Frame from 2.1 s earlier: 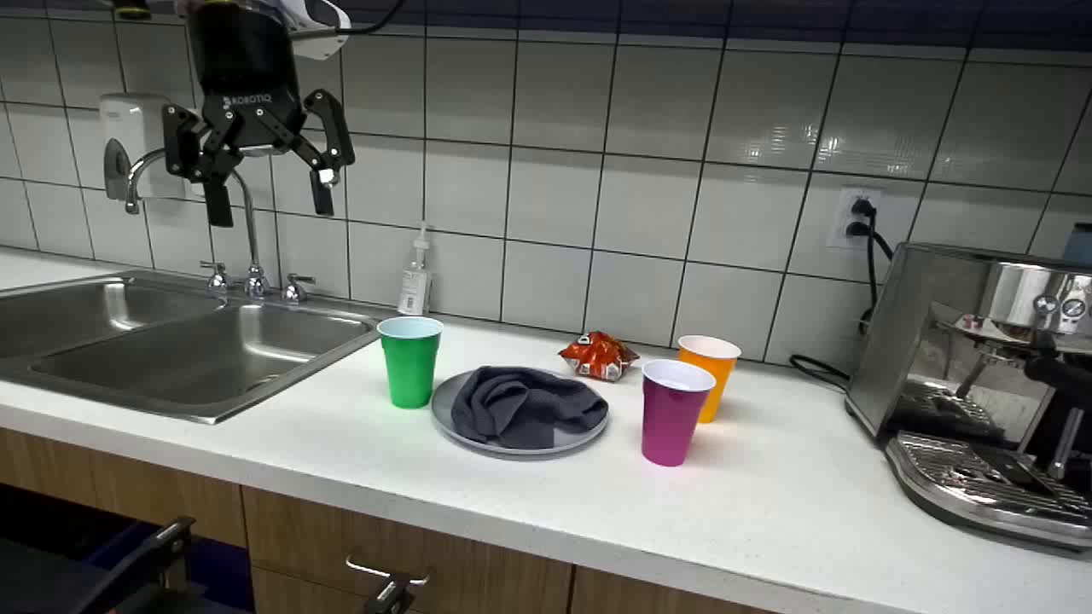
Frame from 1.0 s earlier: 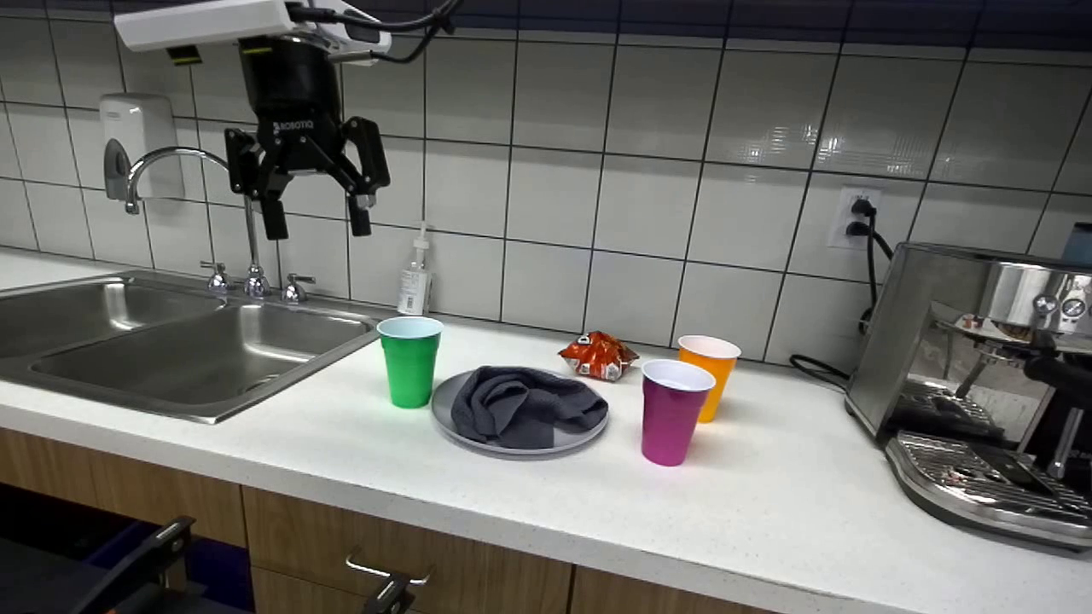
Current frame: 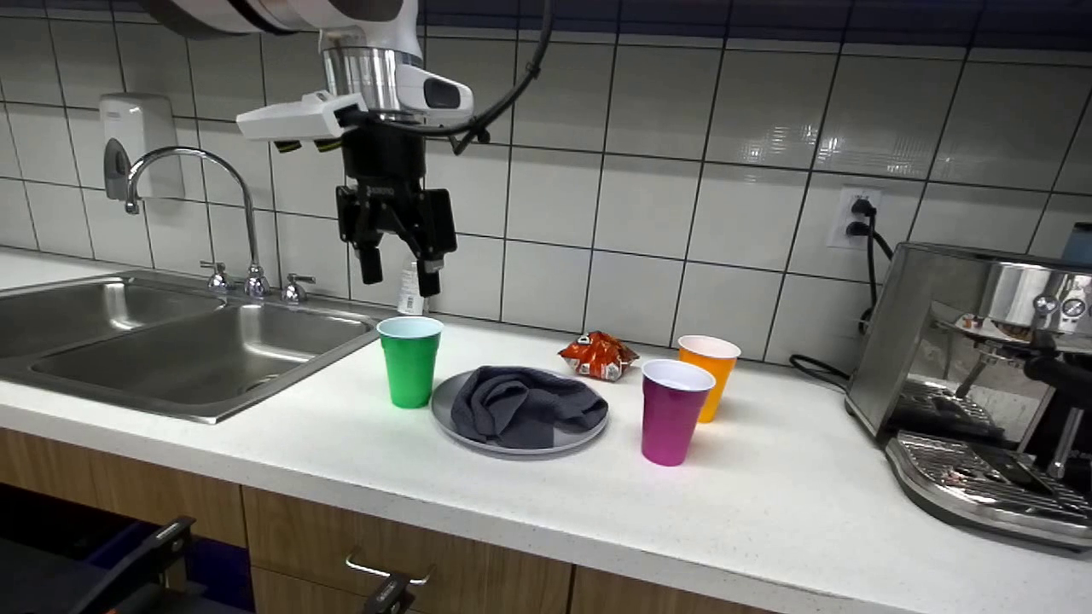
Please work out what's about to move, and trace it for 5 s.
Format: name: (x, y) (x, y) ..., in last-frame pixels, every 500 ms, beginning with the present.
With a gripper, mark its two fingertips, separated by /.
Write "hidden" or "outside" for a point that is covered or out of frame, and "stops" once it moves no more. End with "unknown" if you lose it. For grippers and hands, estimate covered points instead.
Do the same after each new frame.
gripper: (429, 292)/(373, 282) (449, 325)/(402, 308) (461, 354)/(421, 331) (485, 373)/(449, 347) (505, 380)/(471, 356) (508, 391)/(477, 370) (511, 395)/(480, 376) (519, 402)/(491, 382) (519, 407)/(495, 390) (514, 404)/(507, 398) (515, 396)/(512, 393)

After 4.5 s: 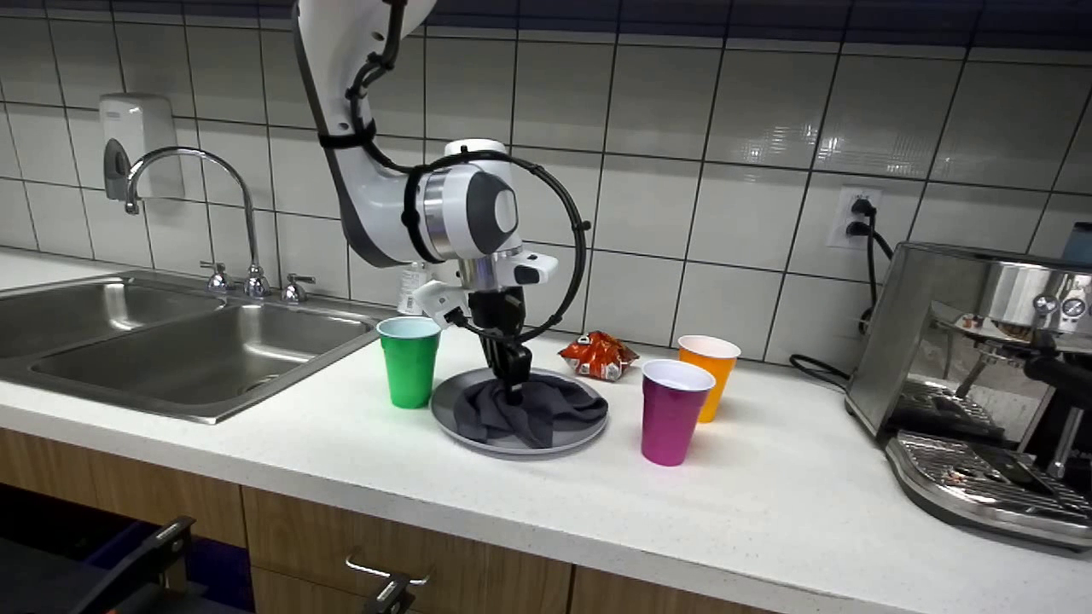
dark grey towel: (527, 409) (522, 394) (517, 379) (516, 358) (521, 337) (538, 328) (567, 312) (596, 301) (638, 301) (677, 311) (703, 345)
gripper: (514, 404)/(506, 397) (515, 397)/(512, 395) (516, 367)/(513, 364) (514, 338)/(510, 336) (516, 319)/(512, 317) (535, 311)/(531, 309) (563, 293)/(559, 291) (592, 281)/(588, 279) (631, 276)/(626, 274) (674, 285)/(669, 282) (700, 315)/(694, 312)

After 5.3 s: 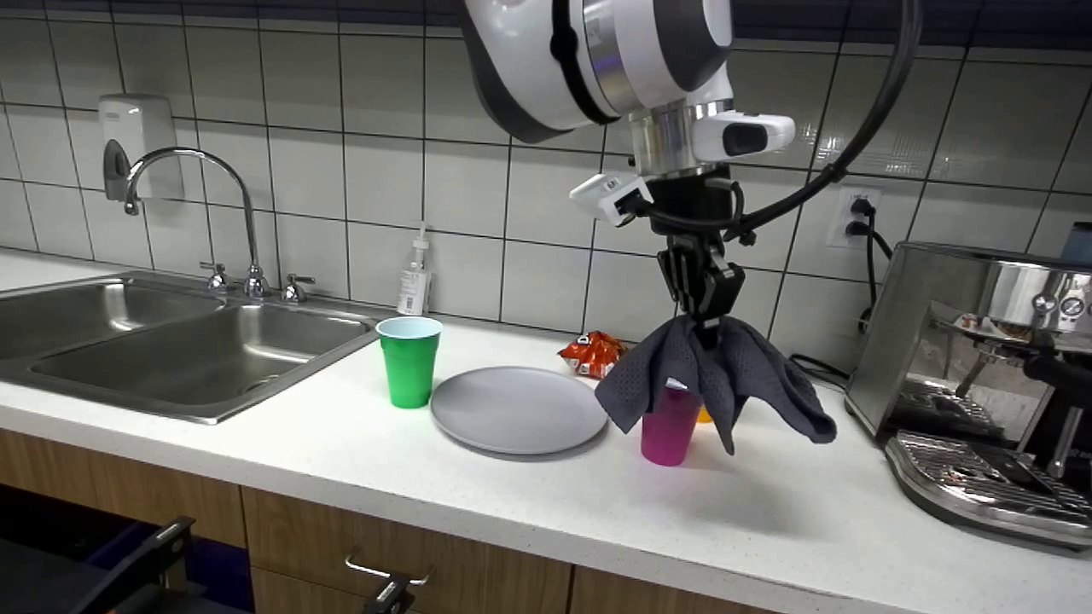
dark grey towel: (713, 377) (715, 409) (710, 437) (714, 465) (715, 486) (715, 496) (713, 498) (710, 515) (708, 527) stops
gripper: (707, 349)/(701, 345) (709, 382)/(704, 378) (706, 409)/(701, 404) (712, 434)/(707, 429) (712, 453)/(707, 447) (712, 463)/(707, 458) (710, 463)/(705, 458) (710, 468)/(698, 455) (726, 467)/(691, 431) (731, 460)/(689, 420) (755, 472)/(710, 429)

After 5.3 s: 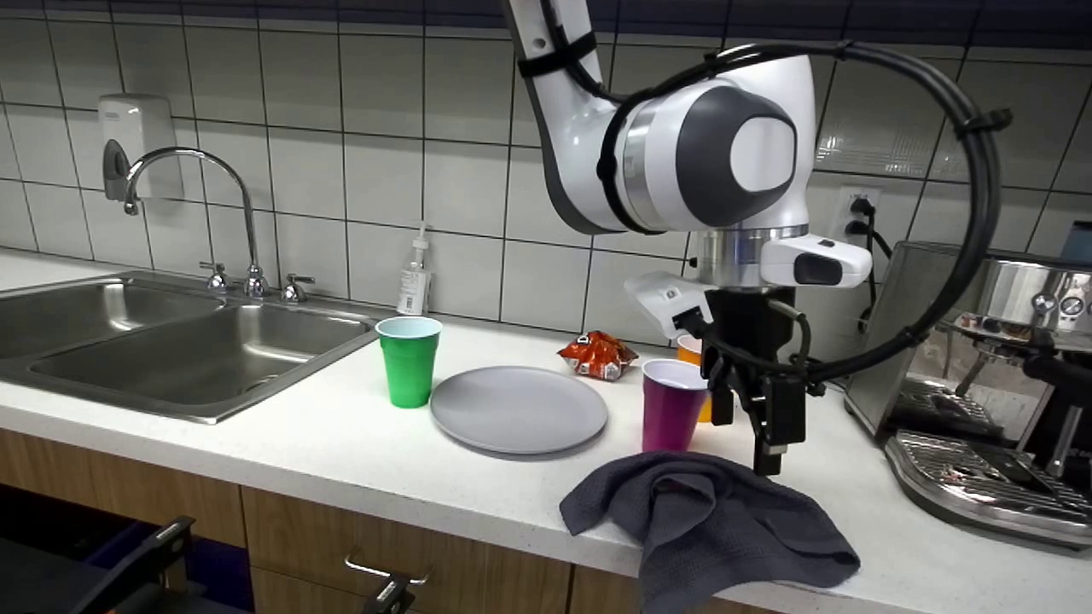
purple plastic cup: (672, 411) (672, 411) (672, 411) (672, 411) (672, 411) (672, 411) (672, 411) (681, 411) (689, 416) (670, 402) (651, 388)
gripper: (768, 474)/(721, 429) (771, 434)/(719, 392) (739, 403)/(689, 368) (720, 396)/(674, 365) (723, 411)/(677, 382) (722, 420)/(679, 391) (717, 423)/(687, 402) (710, 418)/(705, 414) (714, 408)/(712, 406) (700, 399)/(698, 398) (675, 382)/(673, 380)

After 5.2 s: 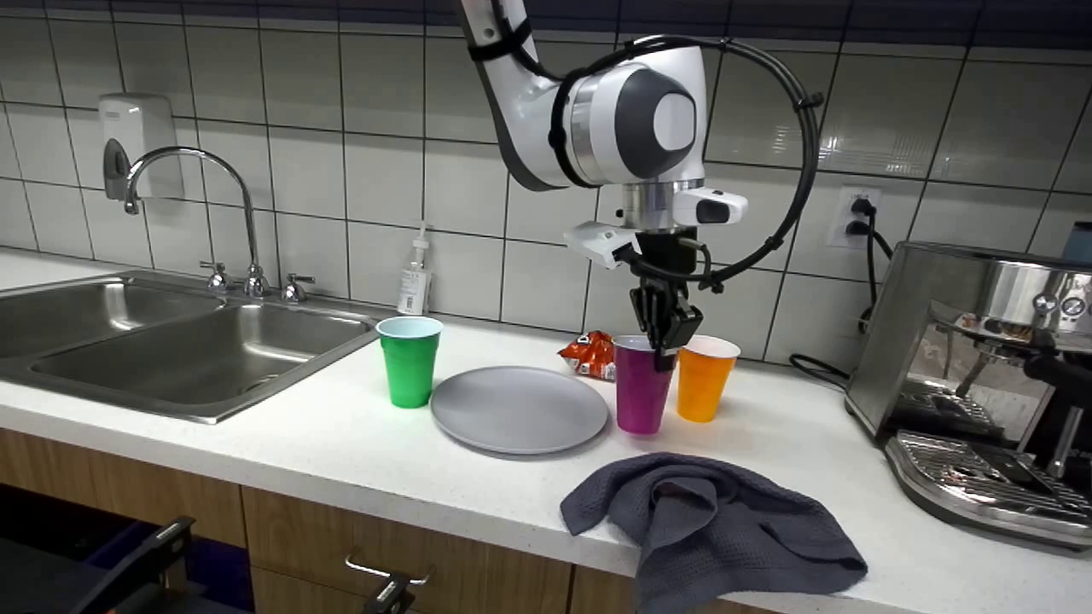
purple plastic cup: (643, 382) (619, 365) (587, 356) (552, 351) (526, 348) (517, 349) stops
gripper: (664, 372)/(662, 371) (645, 352)/(643, 351) (605, 348)/(603, 346) (568, 340)/(567, 339) (543, 335)/(541, 334) (534, 336)/(532, 334) (533, 339)/(532, 338) (537, 346)/(526, 340) (549, 339)/(519, 323) (550, 329)/(516, 310) (536, 328)/(500, 309)

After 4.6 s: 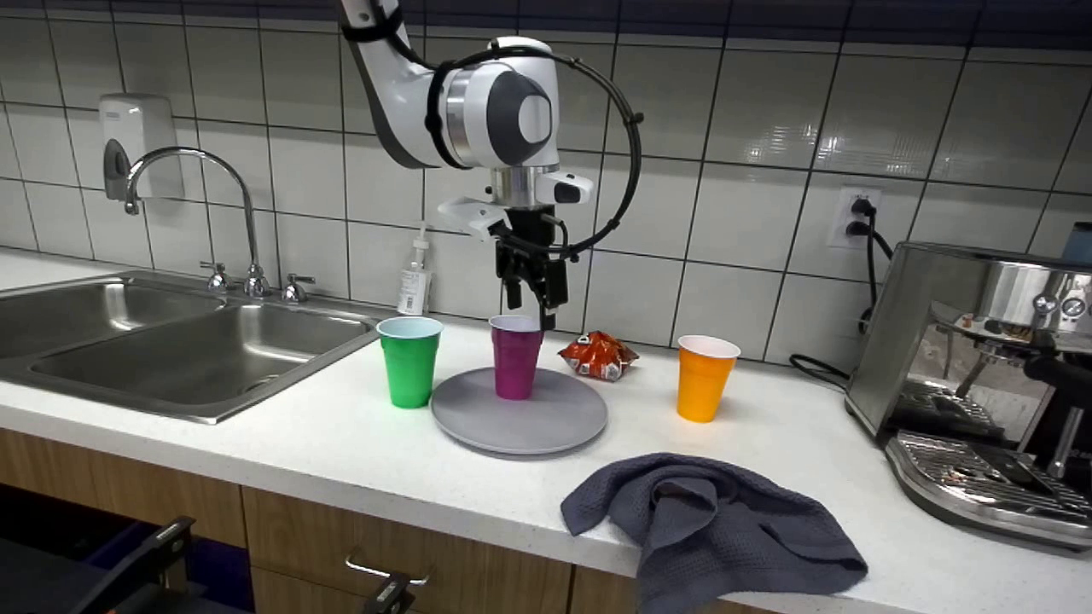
gripper: (548, 329)/(514, 310) (531, 326)/(494, 308) (492, 324)/(451, 306) (454, 335)/(411, 318) (441, 336)/(397, 321) (446, 341)/(402, 328) (447, 345)/(405, 333) (457, 351)/(415, 338) (450, 355)/(427, 348) (437, 349)/(435, 348) (434, 344)/(431, 343)

